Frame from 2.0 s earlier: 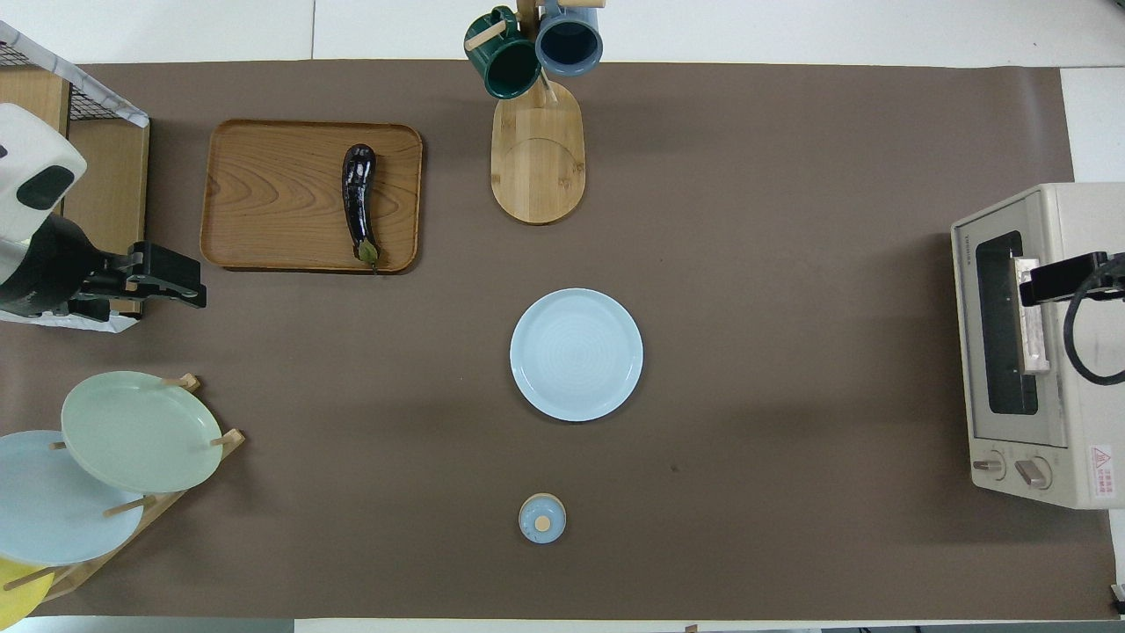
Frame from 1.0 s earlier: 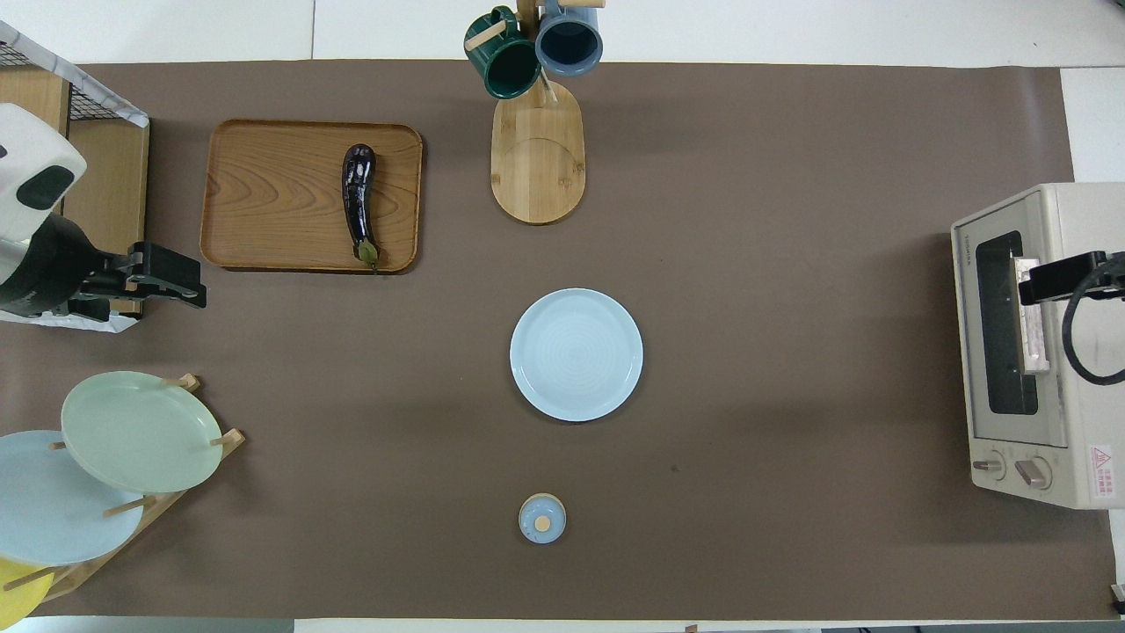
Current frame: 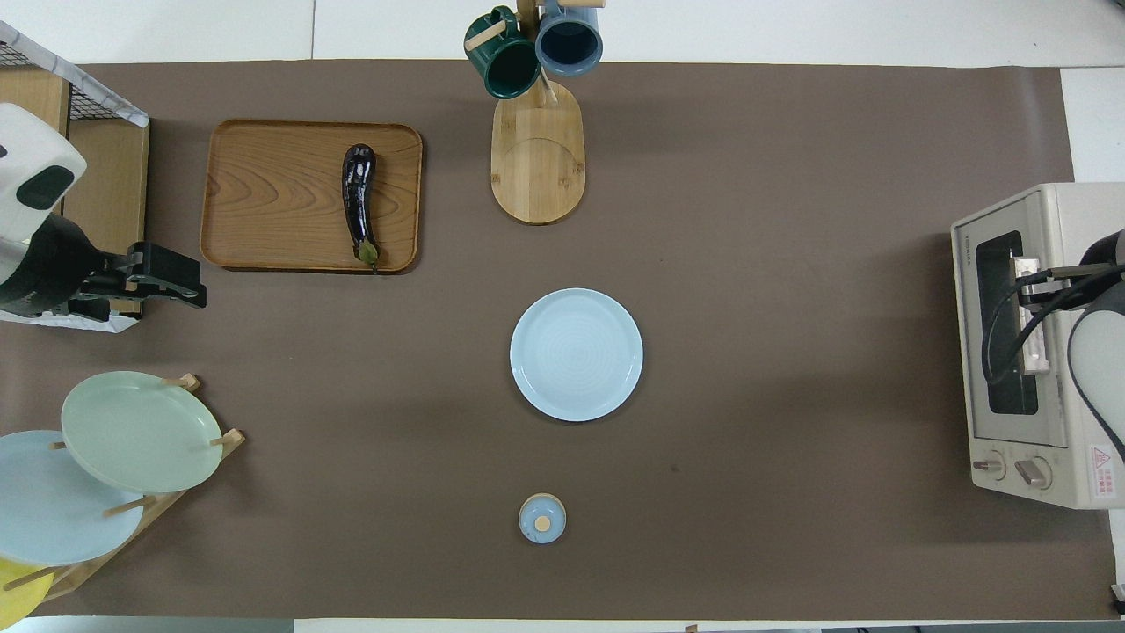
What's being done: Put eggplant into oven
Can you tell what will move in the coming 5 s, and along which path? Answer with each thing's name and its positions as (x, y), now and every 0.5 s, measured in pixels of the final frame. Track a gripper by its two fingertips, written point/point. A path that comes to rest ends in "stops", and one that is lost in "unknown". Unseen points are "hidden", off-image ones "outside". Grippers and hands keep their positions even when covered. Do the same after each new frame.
toaster oven door with glass window: (1009, 322) (1009, 322) (1009, 322) (1003, 322) (970, 324) (937, 327) (924, 328) (915, 329) stops
robot's right gripper: (1040, 304)/(1039, 304) (1036, 304)/(1035, 304) (1036, 312)/(1035, 312) (1026, 314)/(1025, 314) (946, 316)/(945, 316) (895, 319)/(894, 319) (862, 319)/(862, 319) (853, 321)/(852, 322) (847, 323)/(846, 323) (839, 329)/(839, 329) (791, 319)/(790, 319)

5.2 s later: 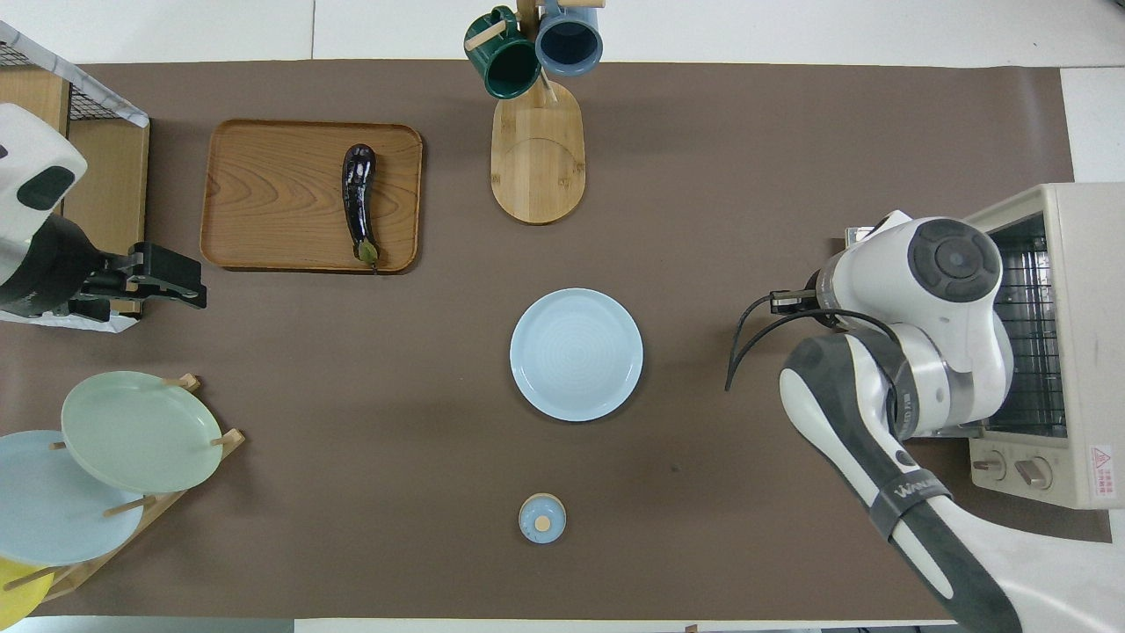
purple eggplant: (359, 204) (359, 204) (359, 204) (359, 204) (359, 204) (358, 203) (357, 205) (409, 247) (555, 344) (582, 358) (578, 353)
robot's left gripper: (195, 294)/(103, 307) (214, 266)/(126, 279) (315, 212)/(248, 223) (384, 187)/(324, 194) (384, 187)/(327, 188) (380, 201)/(341, 201) (361, 192)/(339, 192) (419, 240)/(393, 245) (573, 343)/(548, 345) (585, 348)/(563, 350) (591, 340)/(542, 343)
robot's right gripper: (800, 309)/(799, 309) (899, 298)/(898, 298) (983, 310)/(933, 304) (1015, 310)/(927, 299) (1016, 308)/(927, 299) (1009, 306)/(921, 302) (1004, 305)/(917, 302) (1000, 294)/(913, 294) stops

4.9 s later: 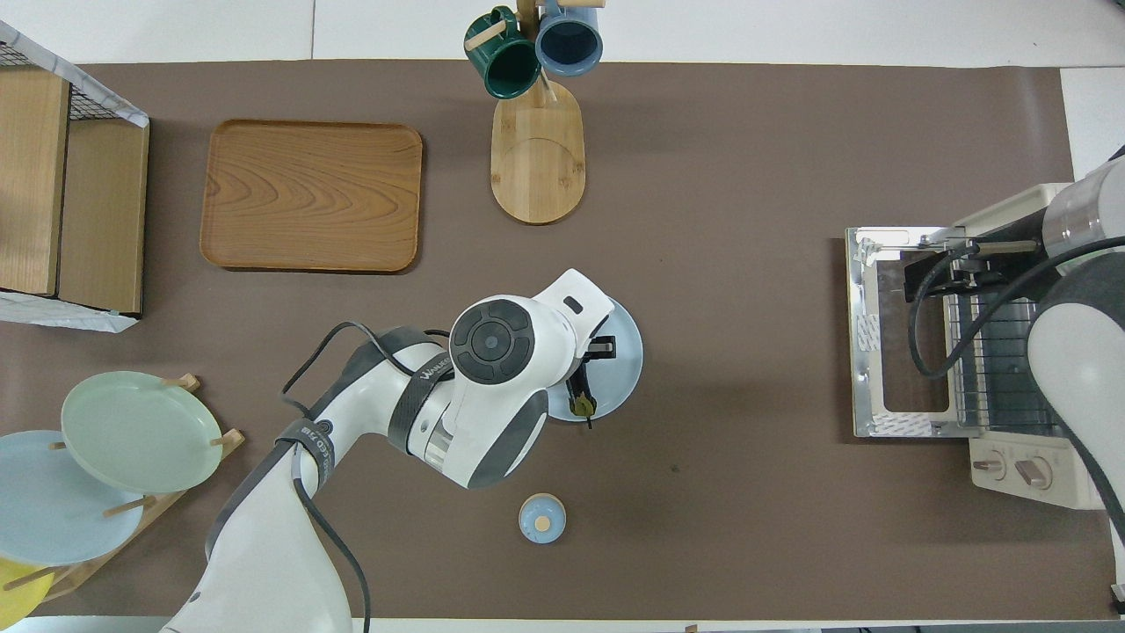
purple eggplant: (578, 353) (578, 353) (578, 353) (578, 353) (578, 353) (578, 353) (580, 353) (615, 343) (727, 310) hidden hidden
light blue plate: (577, 355) (577, 355) (577, 355) (577, 355) (577, 355) (577, 355) (578, 355) (611, 345) (716, 313) hidden (983, 326)
robot's left gripper: (591, 344)/(550, 346) (505, 283)/(438, 297) (277, 254)/(194, 266) (229, 315)/(139, 322) (205, 318)/(112, 326) (205, 317)/(112, 325) (205, 317)/(112, 325) (195, 316)/(102, 325) stops
robot's right gripper: (1000, 290)/(913, 292) (1022, 305)/(931, 306) (811, 301)/(723, 308) (567, 333)/(497, 337) (534, 343)/(490, 347) (540, 351)/(504, 354) (537, 357)/(506, 360) (526, 360)/(524, 360) (625, 310)/(623, 311) (838, 316)/(835, 316) (921, 337)/(919, 337)

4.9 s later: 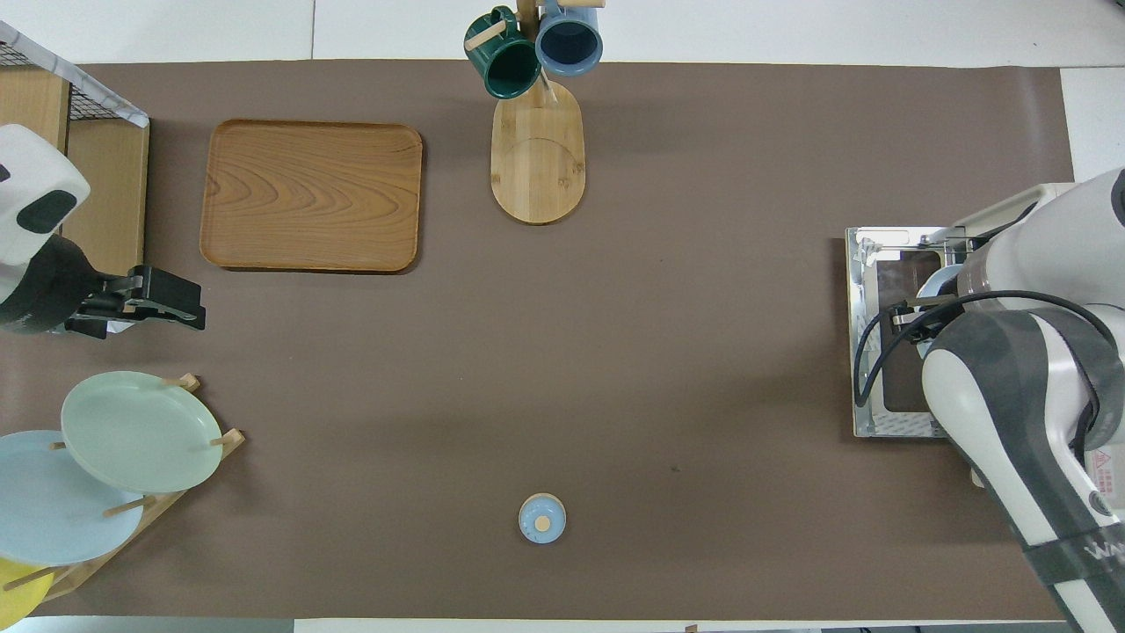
light blue plate: (979, 327) (1000, 321) (1007, 320) (1003, 321) (996, 324) (996, 327) (998, 329) (998, 329) (998, 329) hidden (1006, 329)
toaster oven door with glass window: (909, 331) (909, 331) (909, 331) (909, 331) (909, 331) (909, 331) (909, 331) (910, 331) (910, 331) (937, 327) (974, 323)
robot's right gripper: (918, 335)/(916, 335) (946, 332)/(944, 333) (950, 336)/(948, 336) (944, 341)/(939, 342) (957, 340)/(931, 346) (872, 315)/(871, 315) (830, 323)/(830, 324) (829, 330)/(828, 330) (840, 330)/(840, 330) (883, 323)/(882, 323) (998, 320)/(998, 321)

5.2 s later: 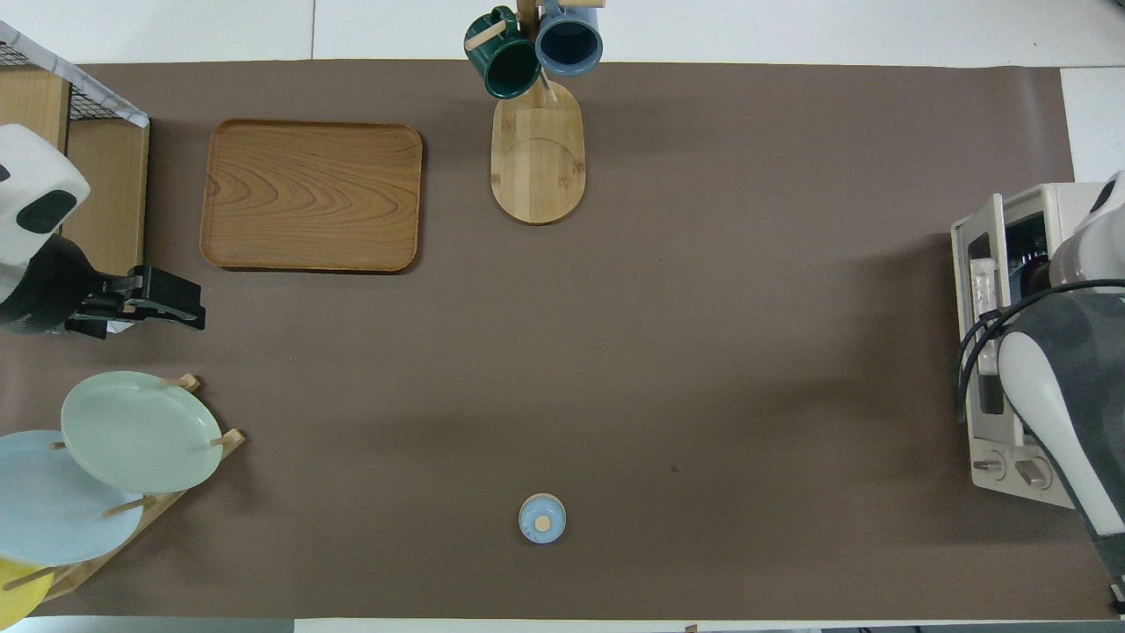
light blue plate: (1006, 329) (1006, 329) hidden hidden hidden hidden (1058, 327) stops
toaster oven door with glass window: (986, 322) (986, 322) (986, 322) (986, 322) (1000, 322) (1009, 322) stops
robot's right gripper: (1015, 327)/(1014, 327) (1006, 318)/(1005, 318) (902, 305)/(901, 305) (939, 317)/(938, 317) (980, 326)/(979, 327) (1006, 329)/(1003, 329) (1053, 303)/(991, 312) (1082, 299)/(992, 311) (1086, 295)/(996, 306) (1110, 290)/(1018, 299) (1123, 284)/(1030, 292)

